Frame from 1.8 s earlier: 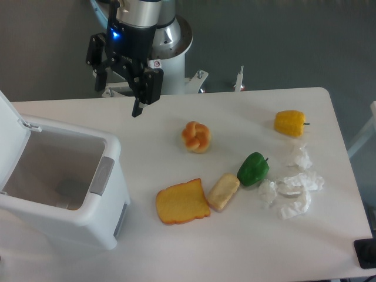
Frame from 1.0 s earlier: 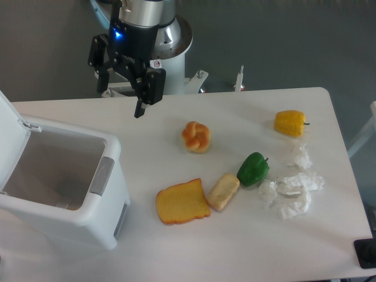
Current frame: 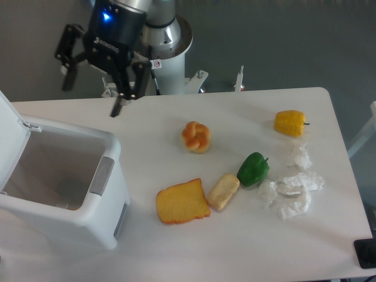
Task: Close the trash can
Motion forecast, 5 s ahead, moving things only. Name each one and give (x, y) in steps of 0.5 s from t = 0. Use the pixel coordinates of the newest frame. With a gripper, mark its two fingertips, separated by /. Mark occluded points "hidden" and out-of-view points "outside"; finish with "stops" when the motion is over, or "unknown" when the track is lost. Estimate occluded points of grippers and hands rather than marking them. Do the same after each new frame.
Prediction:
gripper: (114, 114)/(69, 91) (62, 97)/(17, 61) (25, 94)/outside outside outside outside outside outside outside outside outside

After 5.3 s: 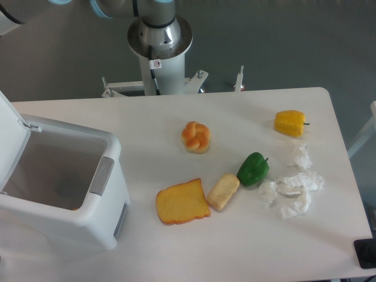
white trash can lid: (8, 136) (8, 134) (9, 134) (11, 137) (19, 146) (25, 154) (30, 156) (34, 158) (37, 160) (40, 161) (43, 163)
gripper: outside outside outside outside (9, 138)/outside (41, 147)/(4, 116) (52, 152)/(16, 123) (63, 155)/(27, 128) (67, 161)/(32, 134) (70, 164)/(35, 137) (73, 167)/(39, 140)

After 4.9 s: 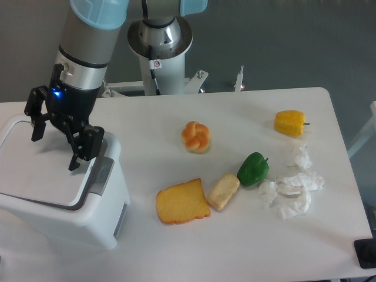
gripper: (72, 166)/(38, 140) (74, 167)/(40, 140) (80, 168)/(46, 142) (81, 170)/(47, 145) (82, 172)/(48, 147) (82, 173)/(48, 147) (83, 173)/(49, 148) (84, 175)/(50, 150) (85, 174)/(50, 149) (94, 173)/(57, 149) (127, 174)/(88, 152)

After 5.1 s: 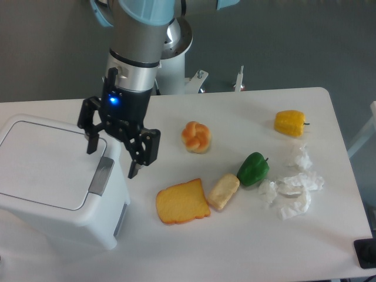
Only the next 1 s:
gripper: (132, 174)/(94, 152) (160, 170)/(126, 149) (197, 153)/(167, 133)

